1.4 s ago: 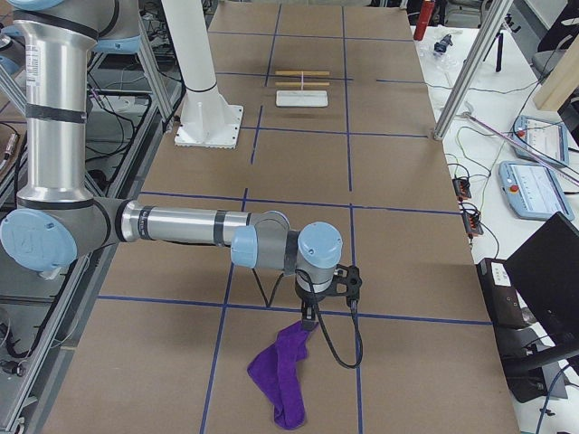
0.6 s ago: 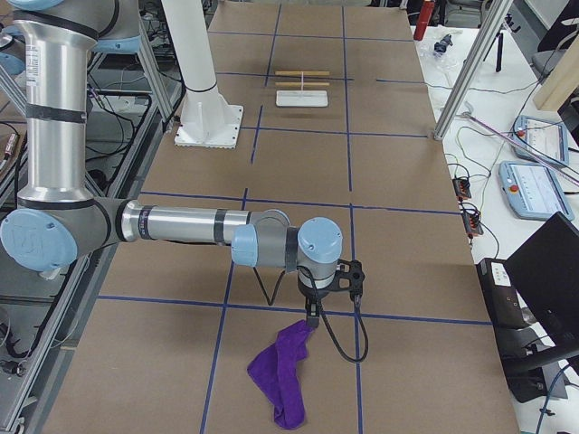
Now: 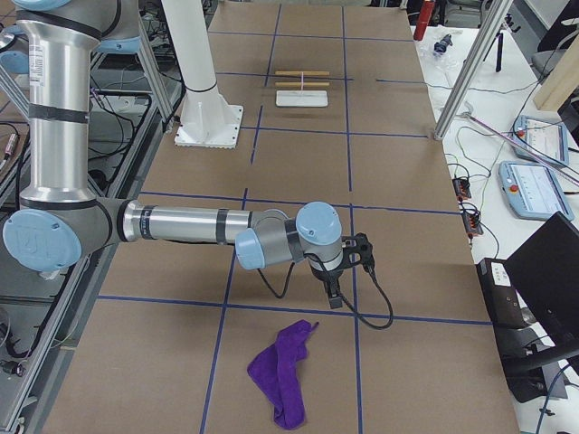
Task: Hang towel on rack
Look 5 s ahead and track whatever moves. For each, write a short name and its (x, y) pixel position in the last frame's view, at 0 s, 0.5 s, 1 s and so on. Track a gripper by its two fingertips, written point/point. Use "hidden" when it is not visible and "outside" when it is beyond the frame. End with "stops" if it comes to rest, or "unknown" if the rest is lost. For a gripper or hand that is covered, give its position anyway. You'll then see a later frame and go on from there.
purple towel: (281, 373) (281, 373) (281, 373) (281, 373) (281, 373) (284, 370) (300, 357) (315, 345) (333, 301) (352, 239) (352, 198)
robot's left gripper: outside outside outside outside outside outside outside outside (359, 9)/(351, 13) (363, 28)/(358, 28) (356, 50)/(358, 52)
robot's right gripper: (331, 264)/(340, 294) (335, 254)/(346, 282) (317, 297)/(331, 323) (292, 321)/(308, 345) (287, 333)/(302, 356) (285, 342)/(297, 361) (293, 350)/(293, 352) (322, 329)/(323, 330) (373, 272)/(375, 274) (374, 213)/(374, 214) (362, 178)/(362, 179)

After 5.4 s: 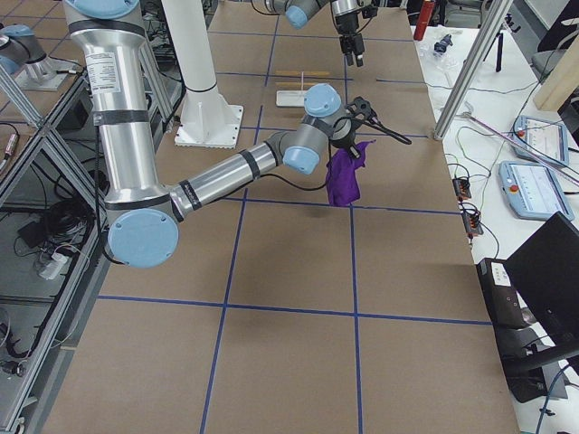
purple towel: (344, 175) (337, 159) (329, 143) (327, 135) (325, 133) (322, 134) (320, 135) (319, 133) (321, 126) (322, 115) (322, 103)
robot's left gripper: (350, 68)/(358, 70) (343, 88)/(353, 88) (340, 98)/(350, 98) (340, 101)/(351, 101) (338, 102)/(348, 103) (337, 99)/(345, 100) (339, 98)/(339, 98) (339, 97)/(339, 97) (331, 87)/(331, 87) (324, 74)/(325, 74) (326, 61)/(326, 61)
robot's right gripper: (353, 154)/(354, 155) (343, 131)/(344, 132) (335, 120)/(336, 121) (332, 113)/(333, 114) (330, 106)/(331, 106) (327, 104)/(327, 105) (325, 103)/(326, 104) (312, 103)/(323, 113) (318, 115)/(332, 131) (344, 159)/(362, 172) (362, 209)/(385, 225)

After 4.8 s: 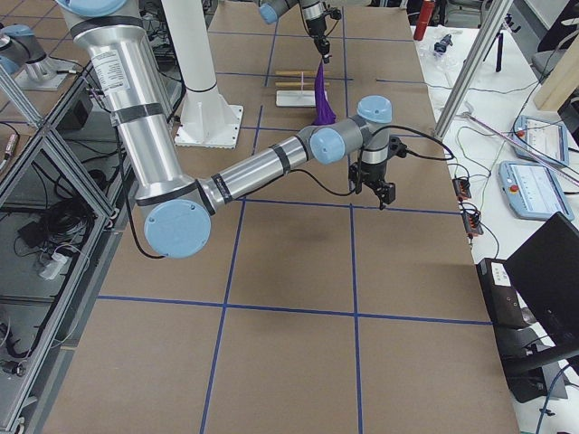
robot's left gripper: (325, 66)/(325, 66) (324, 54)/(324, 54) (324, 56)/(324, 57) (326, 61)/(326, 62) (329, 52)/(326, 59) (336, 22)/(329, 32) outside/(327, 4) outside outside outside outside
robot's right gripper: (359, 193)/(381, 207) (362, 227)/(385, 245) (359, 233)/(382, 251) (359, 234)/(382, 253) (354, 252)/(375, 274) (335, 290)/(348, 320) (324, 306)/(331, 340) stops

